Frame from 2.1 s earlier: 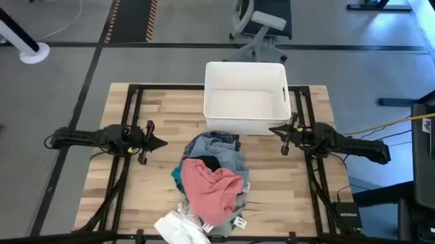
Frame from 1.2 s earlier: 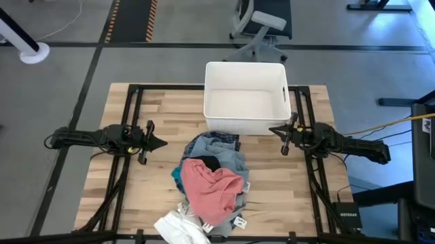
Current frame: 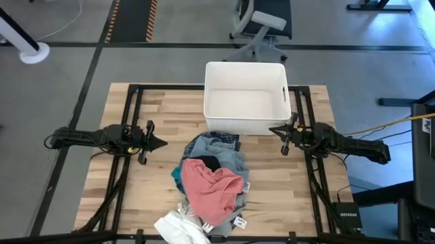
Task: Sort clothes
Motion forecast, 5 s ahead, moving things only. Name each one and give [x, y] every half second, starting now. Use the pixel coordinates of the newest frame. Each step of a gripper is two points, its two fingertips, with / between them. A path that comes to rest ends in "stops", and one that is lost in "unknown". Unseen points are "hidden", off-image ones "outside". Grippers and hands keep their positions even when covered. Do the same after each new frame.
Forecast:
robot's left gripper: [169, 144]/[169, 144] [169, 144]/[169, 144] [169, 144]/[169, 144] [166, 140]/[166, 140] [166, 144]/[166, 144] [183, 160]/[183, 160] [188, 156]/[188, 156] [188, 156]/[188, 156] [191, 148]/[191, 148] [193, 153]/[193, 153] [192, 153]/[192, 153]
robot's right gripper: [268, 130]/[269, 129] [268, 130]/[269, 129] [268, 130]/[269, 129] [268, 130]/[269, 129] [268, 130]/[269, 129] [268, 131]/[269, 131] [278, 135]/[278, 134] [277, 138]/[277, 137] [257, 146]/[257, 145] [232, 161]/[231, 161] [229, 174]/[227, 171]

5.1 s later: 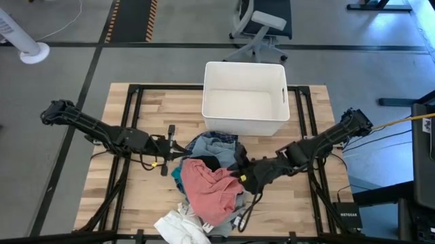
coral pink garment: [210, 190] [209, 190] [209, 190] [219, 163] [231, 130] [244, 93] [242, 96] [239, 106] [238, 109] [239, 112] [240, 115]
robot's right gripper: [231, 176]/[227, 171] [231, 183]/[223, 176] [225, 170]/[222, 168] [230, 143]/[230, 142] [243, 101]/[243, 100] [256, 61]/[256, 61] [247, 68]/[247, 68] [241, 96]/[241, 94] [240, 93]/[239, 86] [250, 102]/[248, 91] [250, 107]/[248, 96]

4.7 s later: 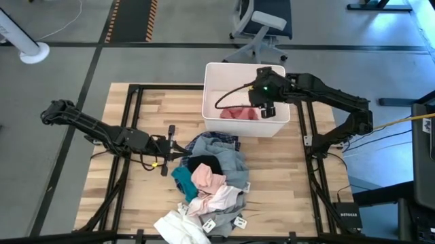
small light pink garment: [207, 179] [207, 179] [207, 179] [207, 179] [207, 179] [207, 179] [207, 179] [207, 179] [206, 178] [204, 178] [203, 164]
robot's right gripper: [254, 97]/[253, 86] [241, 120]/[237, 108] [224, 152]/[218, 141] [215, 173]/[206, 163] [216, 178]/[206, 167] [219, 188]/[209, 178] [218, 186]/[208, 176] [213, 190]/[205, 177] [212, 191]/[203, 180] [206, 183]/[203, 179] [202, 172]/[201, 171]

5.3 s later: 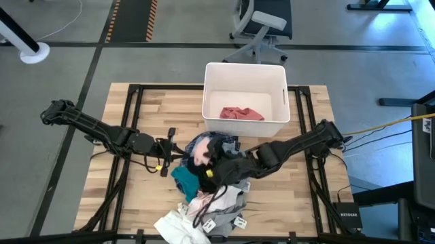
small light pink garment: [203, 152] [215, 122] [226, 106] [228, 99] [225, 111] hidden [225, 114] stops
robot's right gripper: [205, 154]/[204, 153] [214, 119]/[214, 118] [221, 94]/[221, 93] [223, 91]/[223, 89] [224, 96]/[224, 86] [219, 110]/[217, 100] [210, 146]/[205, 135] [206, 184]/[199, 175] [204, 195]/[195, 188] [206, 198]/[198, 193] [206, 199]/[200, 194]

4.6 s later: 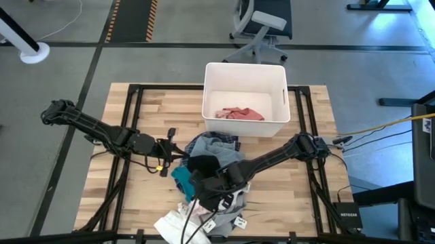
long light pink garment: [199, 204] [199, 205] [199, 205] [199, 201] [204, 187] [213, 157] [229, 120] [243, 96] [247, 97] [247, 106] [247, 106]
pinkish white garment: [220, 199] [220, 199] [220, 199] [209, 196] [213, 210] [213, 216] stops
robot's right gripper: [206, 198]/[197, 192] [205, 197]/[201, 194] [202, 195]/[201, 194] [201, 185]/[200, 184] [205, 171]/[204, 170] [220, 129]/[220, 128] [242, 76]/[242, 74] [257, 61]/[257, 59] [255, 80]/[256, 77] [252, 90]/[253, 78] [245, 137]/[240, 125]

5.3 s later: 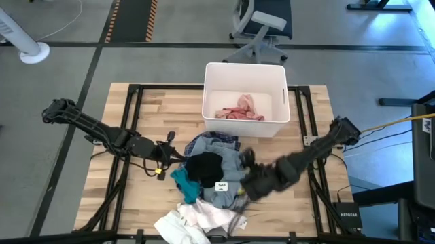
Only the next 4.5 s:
pinkish white garment: [212, 216] [211, 216] [201, 210] [187, 200] [184, 198] [181, 195] [168, 182] [156, 171] stops
gray garment: [224, 216] [223, 216] [217, 212] [208, 206] [205, 205] [201, 201] [185, 179] [173, 173] stops
light blue garment: [223, 169] [223, 169] [215, 161] [201, 148] [198, 146] [196, 144] [187, 129] [179, 125] stops
black garment: [204, 168] [204, 168] [192, 153] [172, 128] [167, 123] [166, 121] [163, 109] [163, 100] stops
teal garment: [186, 184] [186, 184] [179, 177] [169, 164] [167, 162] [166, 156] [159, 130] [157, 119] stops
navy plaid garment: [209, 152] [209, 152] [208, 153] [207, 155] [207, 156] [207, 153] [203, 143] [200, 142] stops
robot's left gripper: [188, 160]/[188, 160] [190, 159]/[190, 159] [190, 158]/[190, 158] [185, 154]/[185, 154] [184, 156]/[184, 156] [184, 156]/[184, 156] [184, 156]/[184, 156] [177, 162]/[177, 162] [168, 170]/[168, 170] [158, 175]/[158, 175]
robot's right gripper: [247, 176]/[240, 166] [248, 215]/[243, 204] [215, 185]/[211, 175] [195, 163]/[194, 152] [219, 189]/[212, 180] [208, 186]/[203, 178] [184, 155]/[182, 145] [201, 170]/[195, 161] [224, 175]/[219, 167] [232, 175]/[229, 167]

